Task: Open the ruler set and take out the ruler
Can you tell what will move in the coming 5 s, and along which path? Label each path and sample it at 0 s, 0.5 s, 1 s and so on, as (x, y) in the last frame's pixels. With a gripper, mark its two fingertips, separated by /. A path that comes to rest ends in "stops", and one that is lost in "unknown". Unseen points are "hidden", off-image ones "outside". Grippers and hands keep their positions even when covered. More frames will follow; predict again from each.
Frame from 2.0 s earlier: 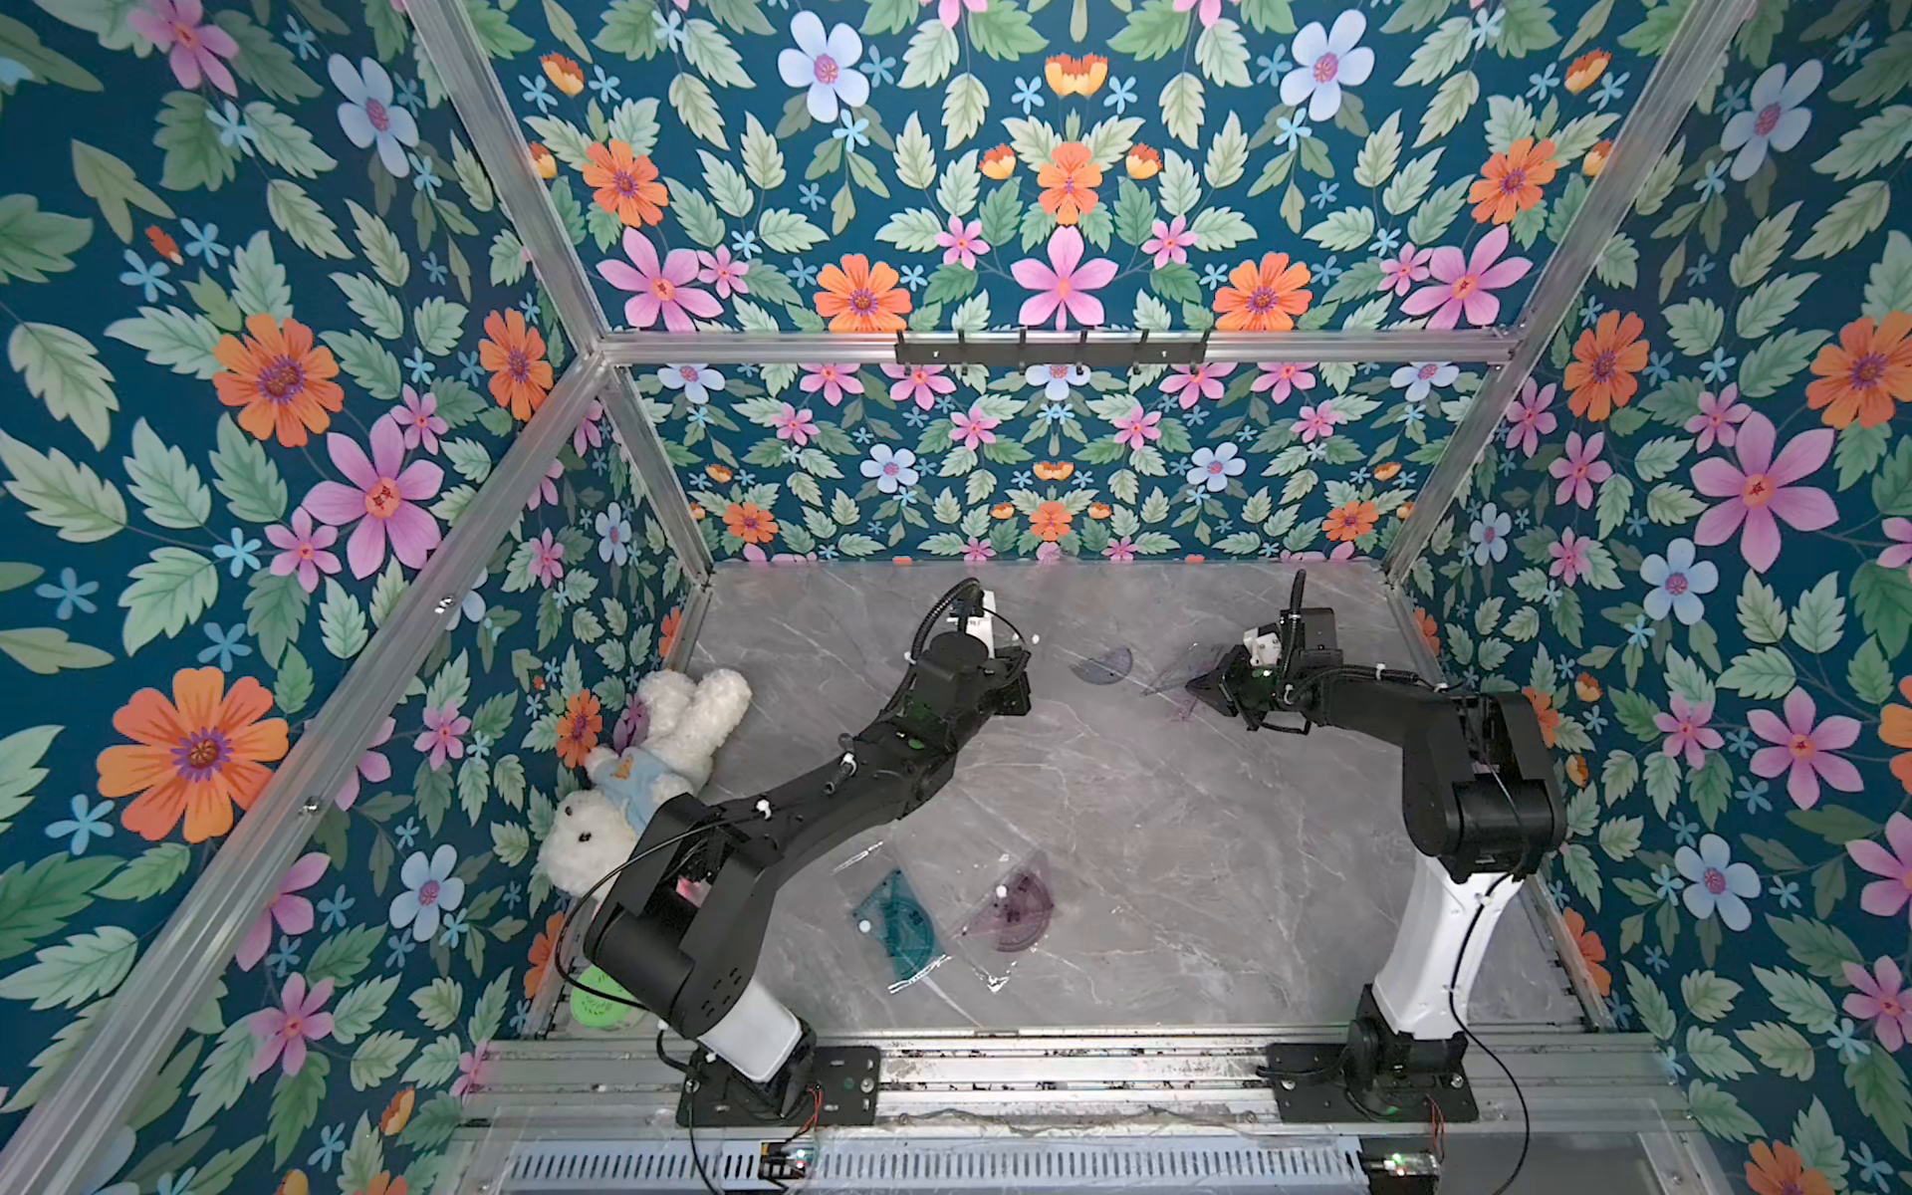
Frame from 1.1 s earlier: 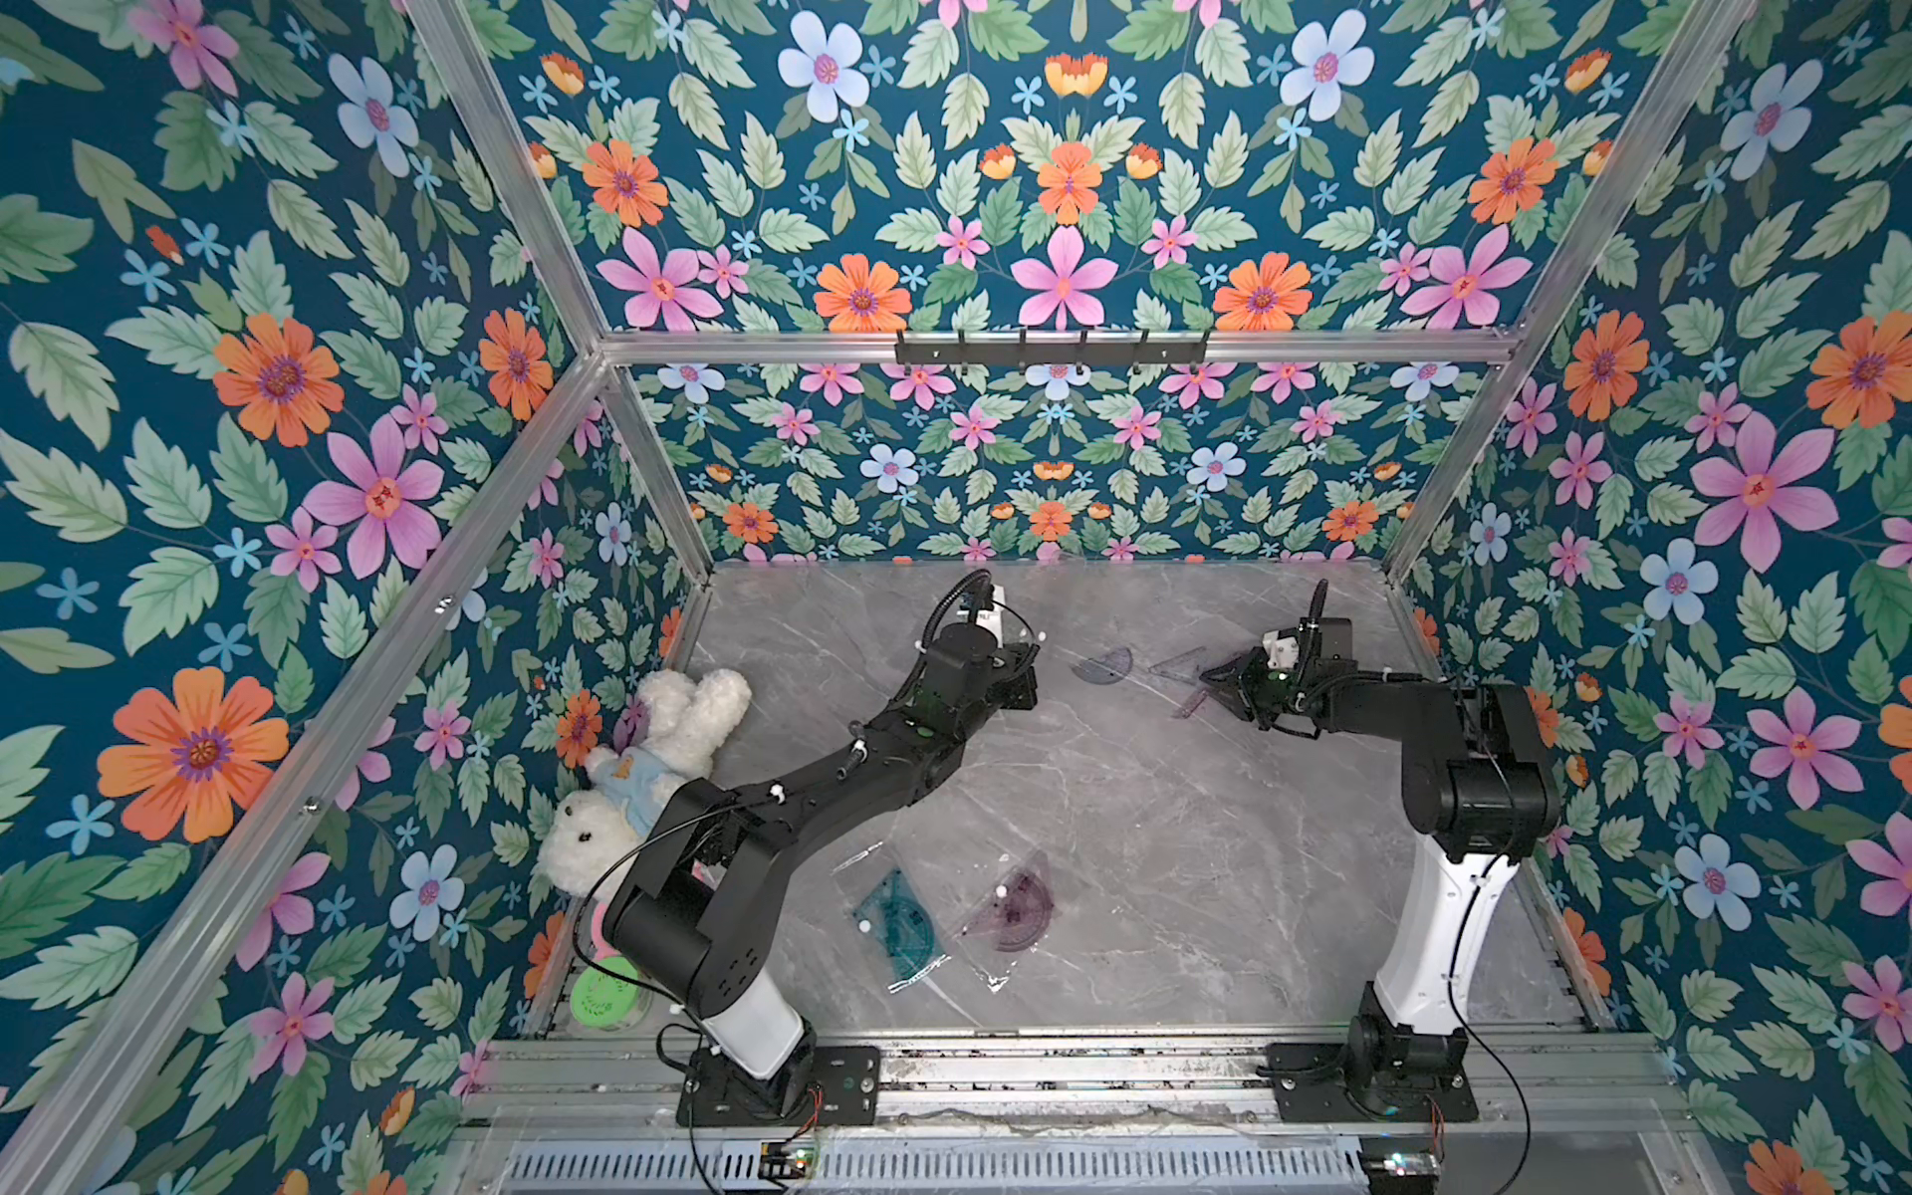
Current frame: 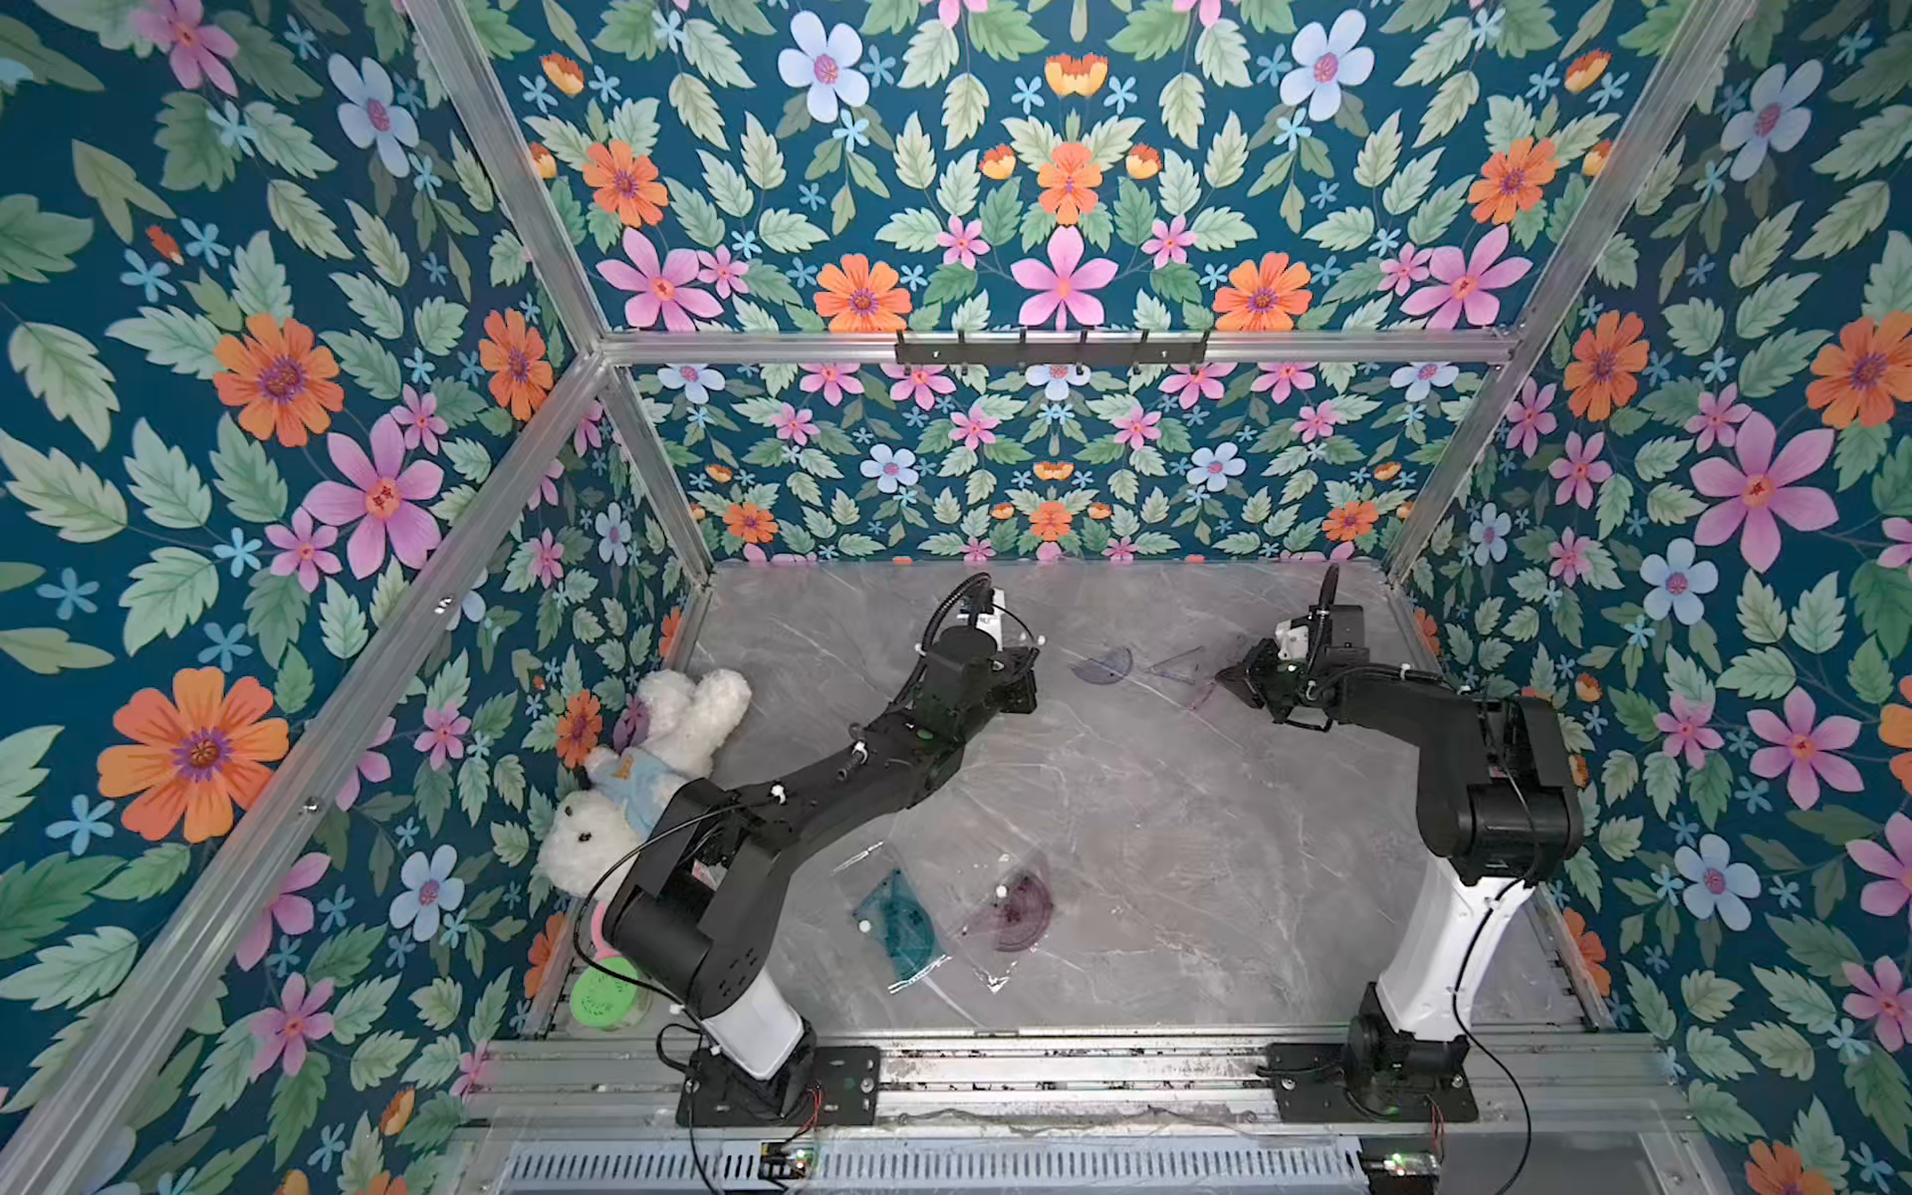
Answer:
purple straight ruler: (1213, 681) (1258, 666) stops
empty clear plastic sleeve: (1034, 651) (1031, 651) (1028, 651) (984, 649) (929, 645) (893, 657) stops
robot's left gripper: (1023, 650)/(1025, 650) (1022, 652)/(1024, 652) (1022, 651)/(1024, 651) (1020, 652)/(1022, 652) (937, 664)/(938, 663) (897, 705)/(906, 698) (872, 708)/(910, 691) (962, 817)/(1016, 834) (957, 900)/(1012, 914) (996, 898)/(1033, 910) (1014, 909)/(1016, 909)
robot's right gripper: (1222, 675)/(1222, 675) (1268, 662)/(1268, 663) (1271, 664)/(1271, 664) (1273, 655)/(1287, 680) (1268, 687)/(1289, 712) (1206, 728)/(1235, 742) (1173, 760)/(1207, 771) (1160, 804)/(1205, 820) (1149, 825)/(1192, 841) stops

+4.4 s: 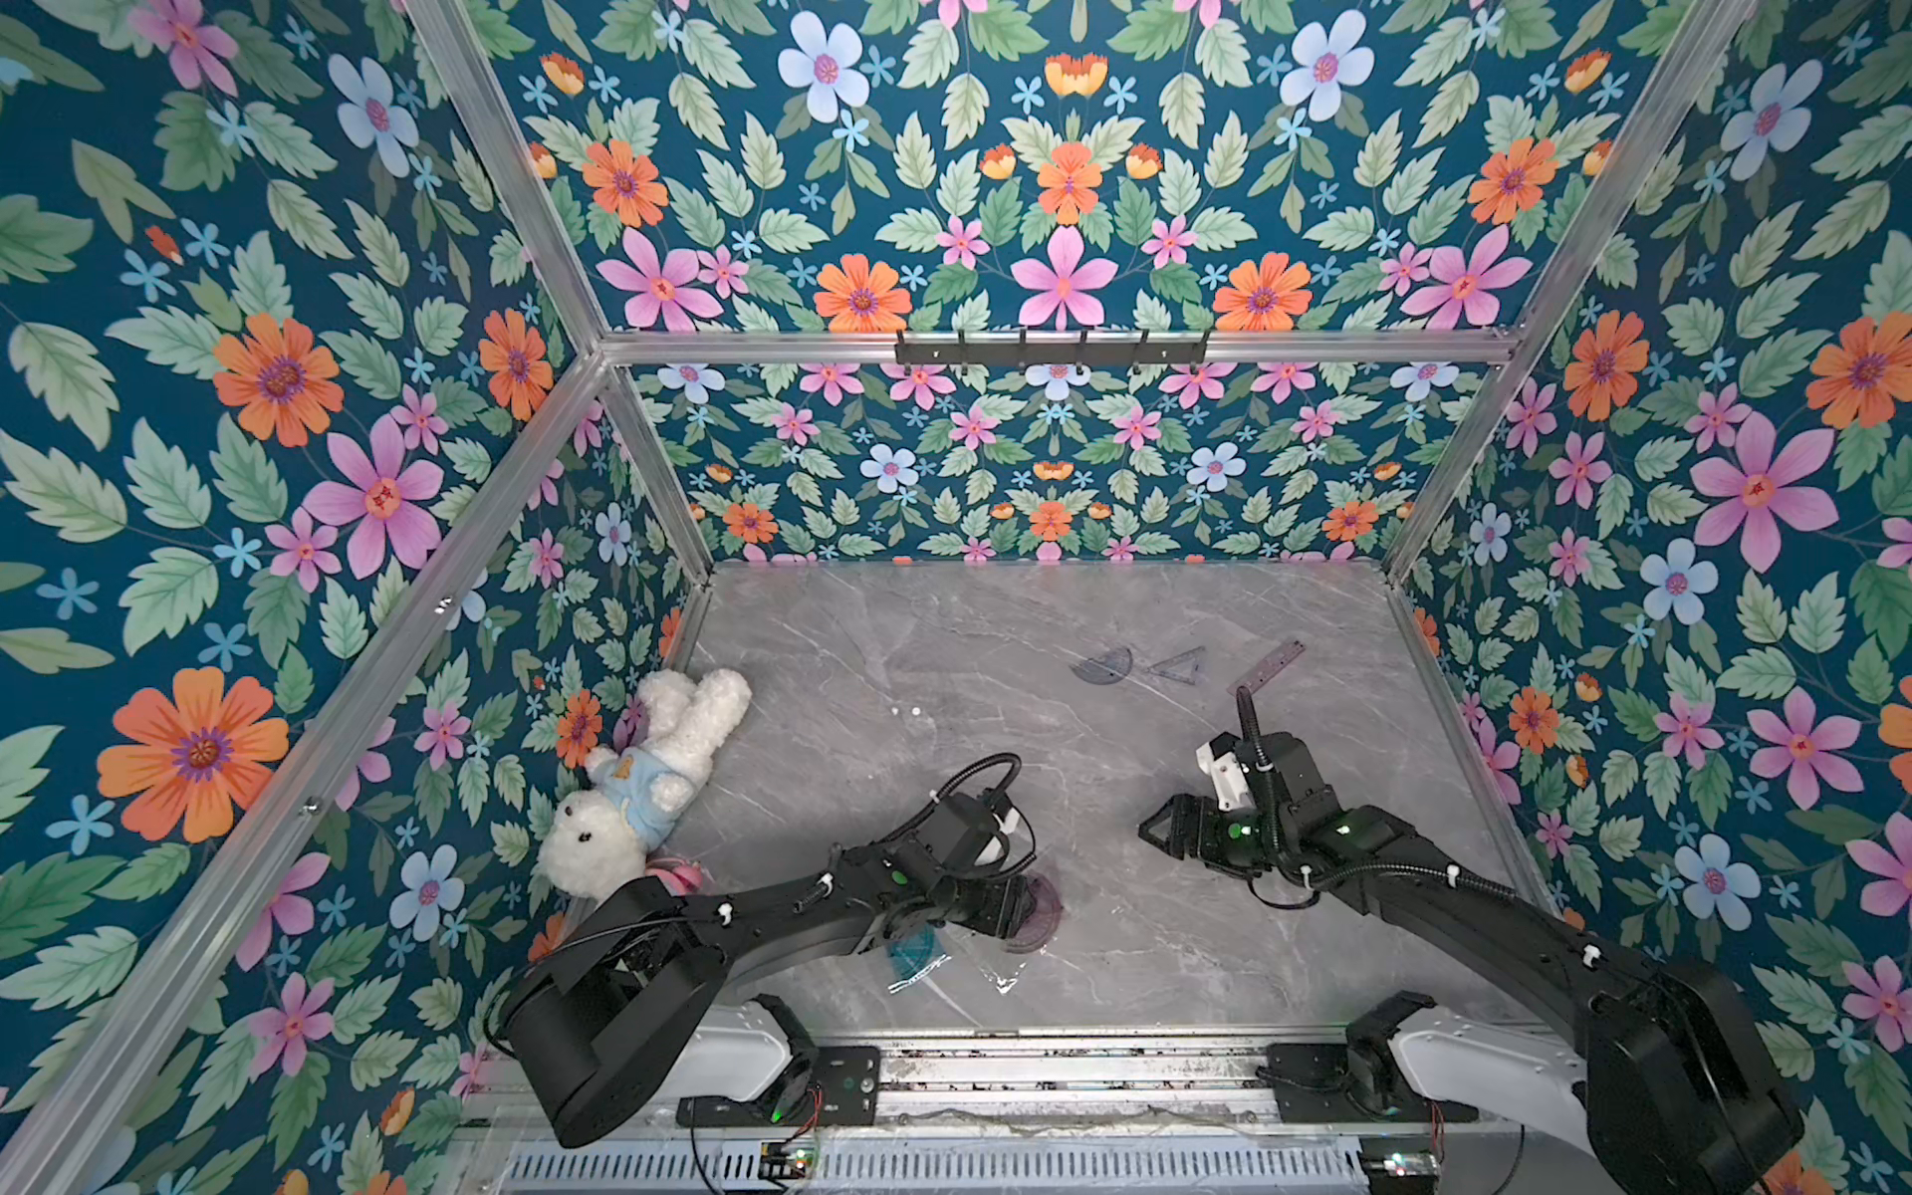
clear pouch with purple ruler set: (1019, 914) (1028, 900) (1037, 887) (1046, 854) (1067, 788) (1099, 724) (1119, 724) (1129, 730) (1142, 731) (1157, 728) (1169, 730)
small purple triangle ruler: (1028, 911) (1036, 897) (1044, 884) (1052, 851) (1072, 786) (1102, 726) (1122, 733) (1131, 742) (1141, 745) (1152, 746) (1163, 752)
robot's left gripper: (994, 898)/(1034, 911) (1013, 908)/(1016, 909) (1019, 896)/(1020, 897) (1032, 850)/(1034, 850) (1055, 793)/(1057, 794) (1073, 740)/(1074, 741) (1086, 745)/(1087, 746) (1093, 741)/(1094, 742) (1095, 739)/(1096, 740) (1043, 701)/(1077, 716) (1041, 724)/(1090, 761)
robot's right gripper: (1140, 832)/(1182, 848) (1141, 834)/(1183, 848) (1140, 840)/(1181, 855) (1124, 837)/(1159, 854) (1123, 791)/(1146, 805) (1144, 737)/(1147, 750) (1132, 716)/(1125, 725) (1125, 727)/(1120, 731) (1127, 730)/(1125, 731) (1131, 728)/(1131, 729) (1157, 728)/(1158, 727)

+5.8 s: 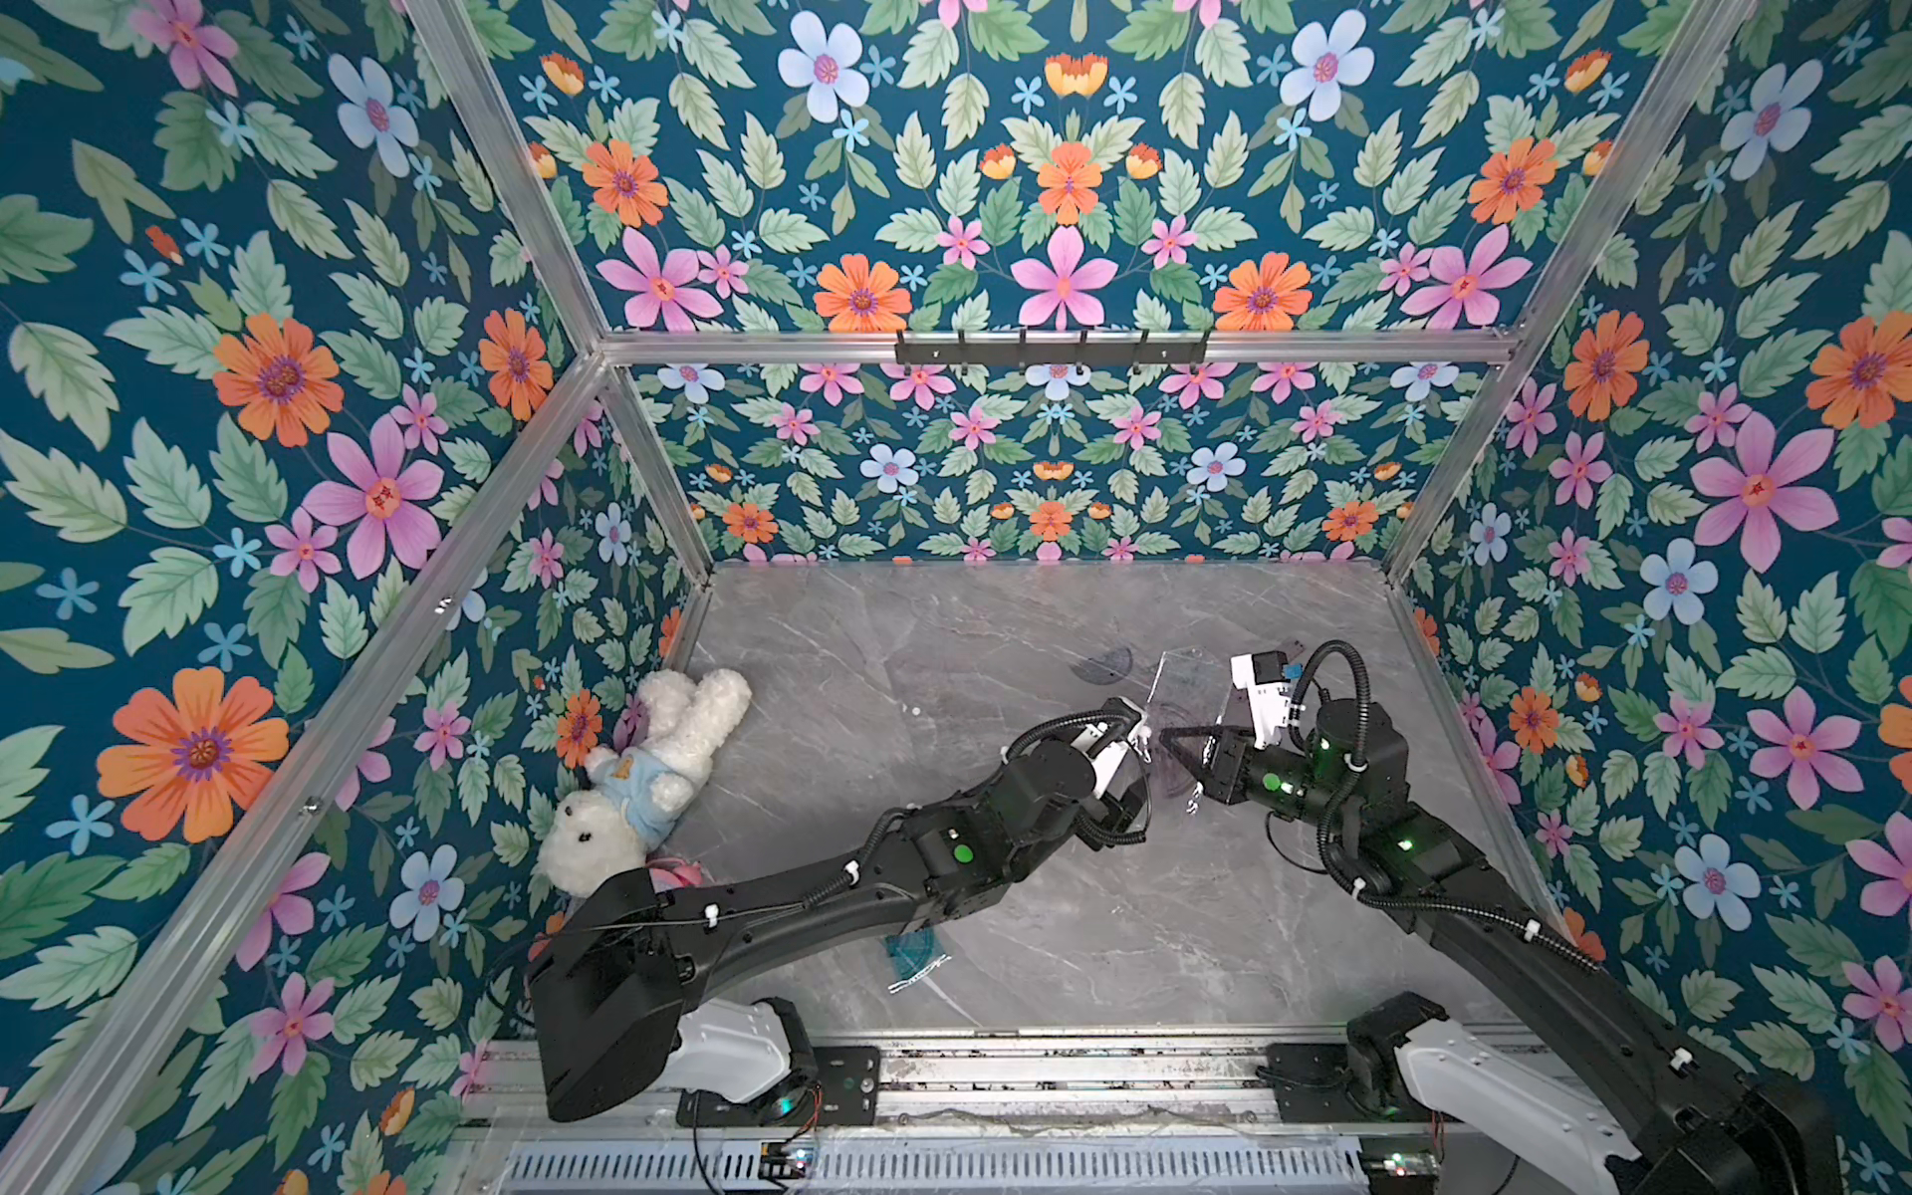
clear pouch with purple ruler set: (1177, 735) (1177, 733) (1183, 728) (1184, 728) (1176, 729) (1171, 727) (1128, 736) (1063, 715) (1021, 699) stops
small purple triangle ruler: (1171, 762) (1169, 760) (1174, 755) (1175, 755) (1167, 756) (1163, 753) (1129, 757) (1079, 734) (1052, 715) stops
robot's left gripper: (1096, 735)/(1147, 776) (1091, 719)/(1143, 750) (1097, 708)/(1147, 732) (1126, 719)/(1144, 728) (1134, 730)/(1136, 731) (1120, 727)/(1122, 729) (1105, 718)/(1107, 719) (1056, 716)/(1058, 716) (1053, 727)/(1055, 727) (1067, 727)/(1069, 727) (1075, 731)/(1077, 731)
robot's right gripper: (1162, 735)/(1164, 735) (1157, 738)/(1160, 738) (1164, 729)/(1167, 729) (1165, 729)/(1167, 729) (1160, 732)/(1162, 732) (1158, 734)/(1161, 733) (1156, 740)/(1178, 739) (1179, 749)/(1205, 748) (1116, 749)/(1138, 748) (1100, 720)/(1108, 721) (1084, 715)/(1089, 715)

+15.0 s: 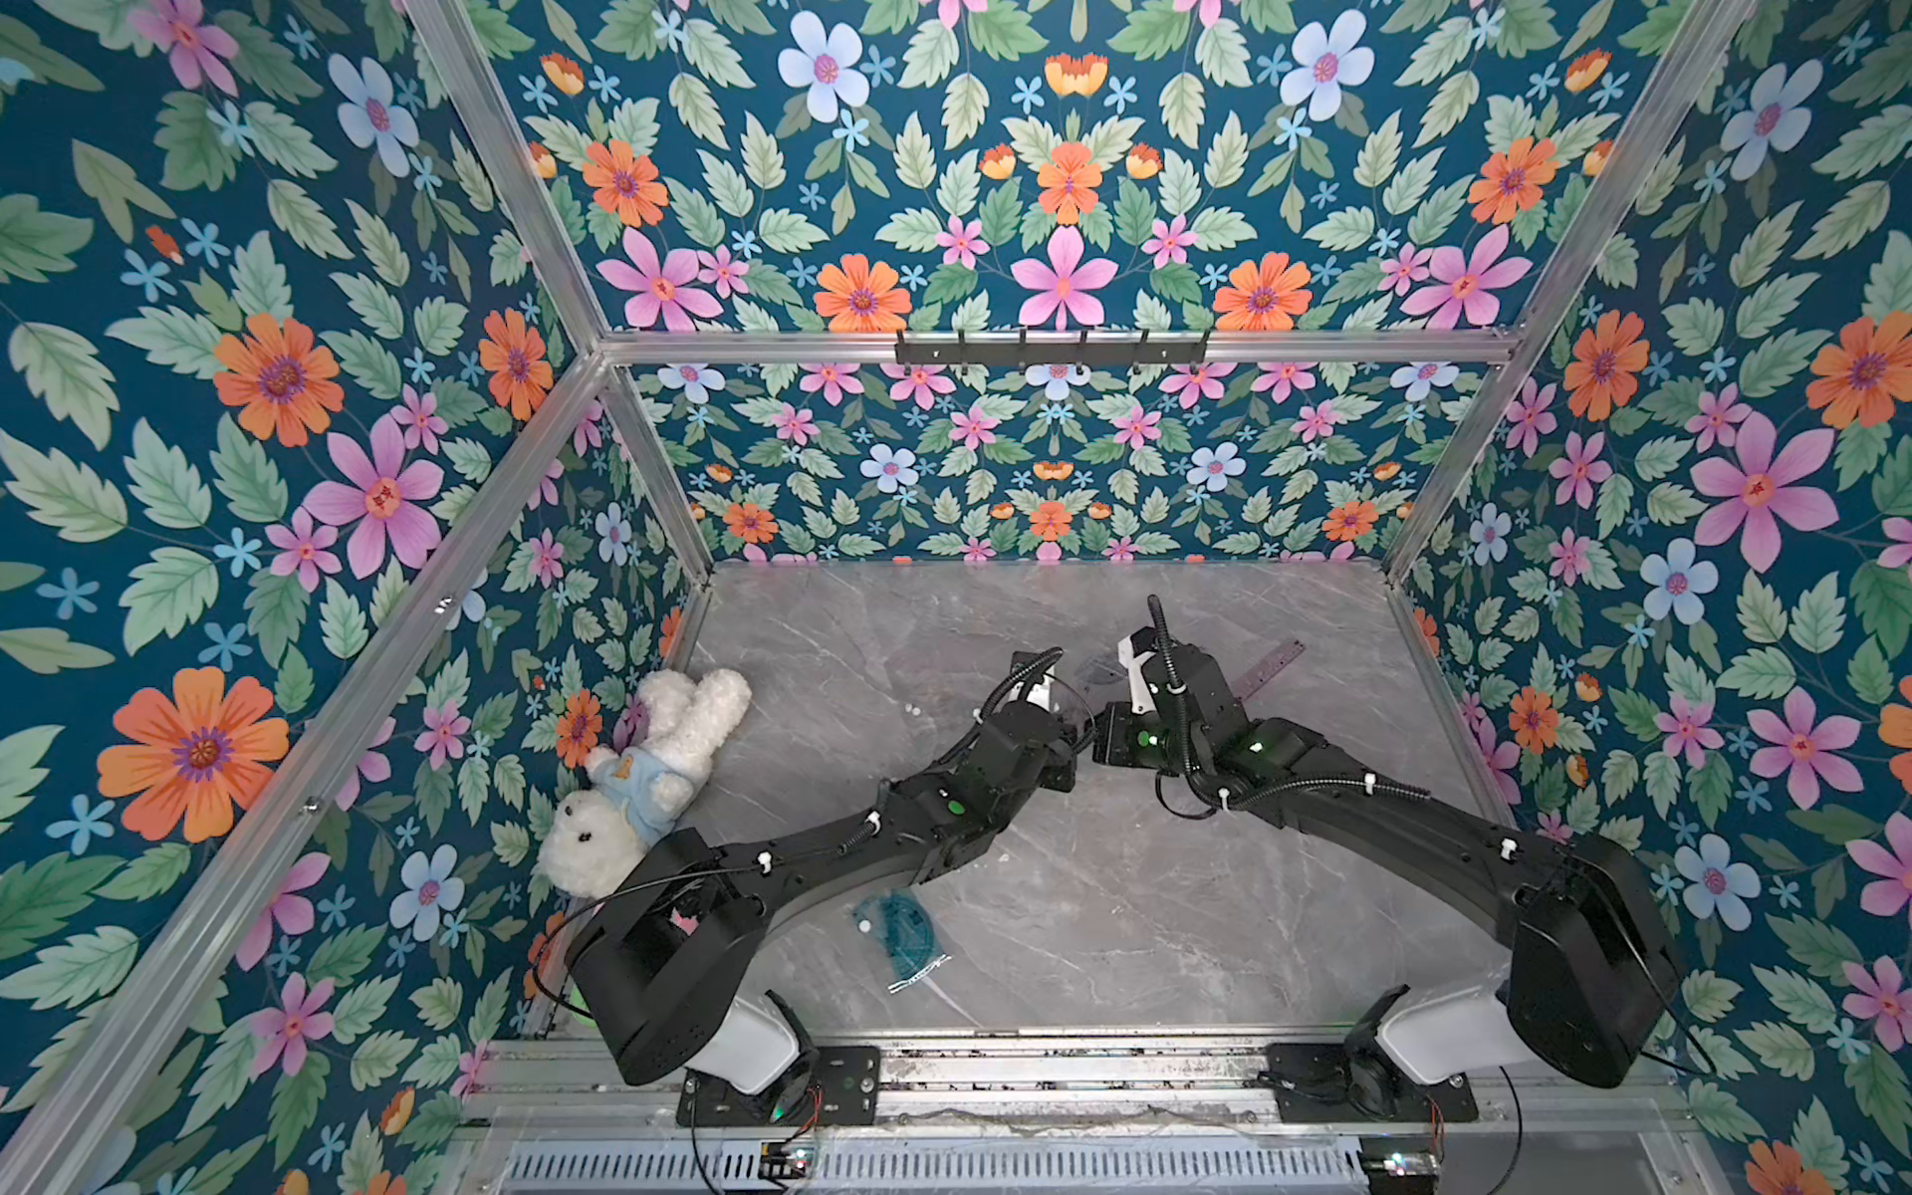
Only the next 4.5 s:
clear pouch with purple ruler set: (1025, 696) (1016, 694) (1010, 693) (1010, 693) (1005, 695) (1009, 694) (1020, 693) (1046, 705) (1059, 715) (1061, 722)
small purple triangle ruler: (1079, 723) (1132, 730) (1175, 736) (1194, 738) (1188, 736) (1184, 737) (1178, 738) (1177, 738) hidden hidden
robot's right gripper: (1087, 726)/(1087, 726) (1127, 728)/(1127, 728) (1215, 745)/(1215, 745) (1226, 745)/(1226, 745) (1220, 737)/(1220, 737) (1215, 736)/(1223, 750) (1249, 732)/(1264, 750) (1177, 724)/(1177, 724) (1120, 723)/(1120, 723) (1109, 728)/(1120, 733)

